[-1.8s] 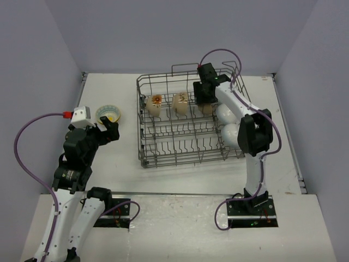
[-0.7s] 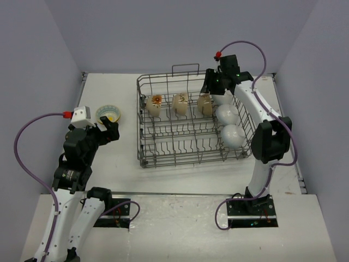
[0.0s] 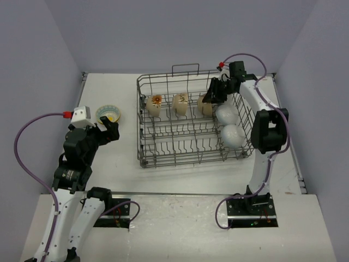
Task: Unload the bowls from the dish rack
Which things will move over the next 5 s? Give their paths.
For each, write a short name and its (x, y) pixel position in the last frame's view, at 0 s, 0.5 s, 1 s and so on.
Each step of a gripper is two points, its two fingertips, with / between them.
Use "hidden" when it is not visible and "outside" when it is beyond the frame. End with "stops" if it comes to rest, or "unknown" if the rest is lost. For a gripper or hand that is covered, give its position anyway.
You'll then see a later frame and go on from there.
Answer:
beige bowl with leaf pattern: (205, 105) (205, 105) (205, 105) (203, 99) (205, 87) (203, 86) (186, 114) (186, 124) (185, 122) (174, 121) (134, 131)
robot's left gripper: (96, 127)/(117, 123) (96, 127)/(117, 123) (96, 127)/(117, 123) (96, 127)/(117, 123) (96, 127)/(117, 123) (97, 127)/(117, 123) (116, 99)/(134, 99) (166, 117)/(182, 122) (176, 124)/(177, 124) (163, 120)/(164, 120) (117, 134)/(118, 133)
robot's right gripper: (203, 102)/(207, 103) (202, 103)/(203, 103) (199, 102)/(200, 102) (198, 97)/(198, 97) (202, 80)/(202, 80) (199, 86)/(199, 86) (177, 127)/(177, 125) (179, 142)/(179, 141) (177, 138)/(177, 137) (168, 138)/(168, 133) (174, 125)/(189, 103)

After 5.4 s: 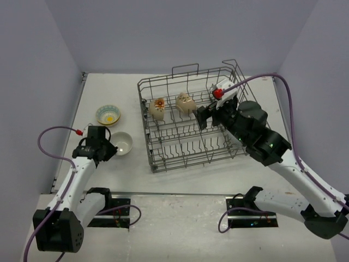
beige bowl with leaf pattern: (121, 144) (123, 149) stops
beige bowl with leaf pattern: (186, 104) (186, 104) (186, 104) (186, 104) (186, 104) (186, 104) (186, 105) (185, 105) (185, 105) (185, 101) (186, 76)
robot's left gripper: (114, 152)/(115, 151) (117, 159)/(121, 155) (106, 151)/(119, 137) (96, 134)/(114, 126) (99, 131)/(119, 126) stops
robot's right gripper: (194, 110)/(214, 96) (192, 112)/(209, 99) (190, 96)/(204, 93) (188, 100)/(197, 98) (185, 103)/(190, 101) (184, 103)/(186, 103) (184, 104)/(186, 104) (183, 105)/(183, 105) (182, 103)/(182, 103) (182, 97)/(182, 97) (185, 74)/(185, 74)

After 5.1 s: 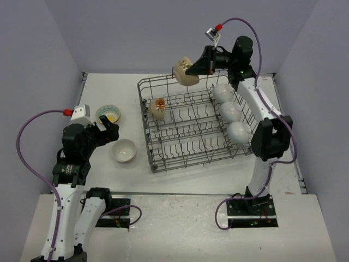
beige bowl with leaf pattern: (186, 72) (179, 104) (178, 117) (176, 116) (130, 122) (120, 137) (124, 144) (125, 147) stops
robot's left gripper: (98, 130)/(117, 125) (128, 87)/(147, 87) (155, 112)/(174, 114) (163, 118)/(164, 118) (118, 121)/(119, 120) (113, 151)/(114, 150) (116, 150)/(117, 149) (116, 153)/(118, 151) (115, 152)/(117, 151) (114, 153)/(115, 153) (112, 154)/(117, 151)
robot's right gripper: (185, 73)/(185, 73) (167, 135)/(167, 134) (170, 133)/(170, 133) (168, 132)/(169, 132) (162, 133)/(169, 115) (182, 133)/(194, 114) (182, 137)/(194, 118) (184, 138)/(196, 119) (183, 137)/(195, 118) (181, 139)/(192, 120) (181, 139)/(191, 120)

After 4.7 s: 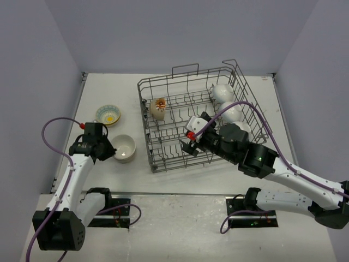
beige bowl with orange flower: (158, 109) (158, 109) (158, 109) (158, 109) (158, 109) (157, 109) (158, 109) (163, 104) (170, 96) (173, 99) (173, 95)
grey wire dish rack: (201, 117) (201, 117) (201, 117) (201, 117) (201, 117) (201, 117) (203, 117) (208, 115) (215, 112) (218, 114) (219, 115)
white bowl: (223, 93) (223, 93) (223, 93) (223, 93) (223, 93) (223, 93) (225, 94) (230, 94) (239, 93) (242, 95) (243, 96)
white bowl: (230, 112) (230, 112) (230, 112) (230, 112) (230, 112) (230, 112) (232, 112) (237, 112) (244, 112) (247, 114) (248, 115)
robot's left gripper: (113, 153)/(114, 153) (110, 155)/(120, 149) (97, 141)/(115, 132) (89, 133)/(109, 127) stops
robot's right gripper: (180, 139)/(191, 120) (181, 139)/(191, 120) (166, 112)/(180, 107) (160, 101)/(171, 105) (157, 105)/(161, 107) (155, 109)/(156, 109) (156, 108)/(156, 108) (164, 99)/(164, 99) (171, 89)/(171, 90) (171, 97)/(171, 97) (171, 94)/(172, 94)

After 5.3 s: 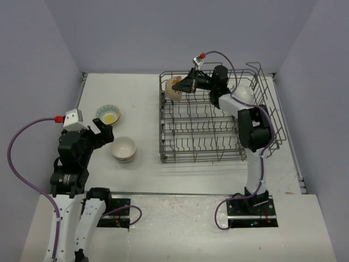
beige bowl with orange flower: (173, 88) (164, 97) (187, 129) (180, 123) (151, 119) (128, 129) (122, 144) (124, 146) stops
robot's left gripper: (90, 132)/(110, 126) (104, 86)/(124, 82) (160, 105)/(179, 109) (174, 122)/(179, 123) (165, 122)/(167, 122) (106, 128)/(107, 127) (110, 145)/(111, 144) (114, 150)/(115, 150) (111, 151)/(119, 145) (110, 148)/(114, 145) (111, 149)/(113, 148)
robot's right gripper: (172, 88)/(172, 88) (161, 112)/(162, 111) (185, 146)/(185, 145) (181, 141)/(181, 140) (177, 144)/(177, 130) (182, 136)/(191, 113) (185, 138)/(196, 115) (183, 139)/(193, 116) stops

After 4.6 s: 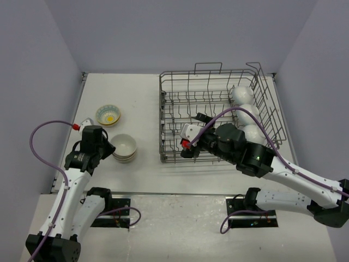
robot's left gripper: (110, 148)/(113, 147) (110, 150)/(112, 149) (98, 149)/(115, 138) (110, 126)/(128, 122) (140, 115)/(155, 117) (120, 117)/(139, 119) (115, 129)/(135, 130) stops
robot's right gripper: (181, 141)/(191, 118) (181, 141)/(190, 118) (184, 131)/(197, 111) (218, 105)/(241, 100) (227, 116)/(250, 116) (229, 100)/(249, 98) (229, 99)/(245, 91) (234, 98)/(248, 89) (234, 97)/(248, 87) (235, 97)/(249, 88) (237, 100)/(252, 91)

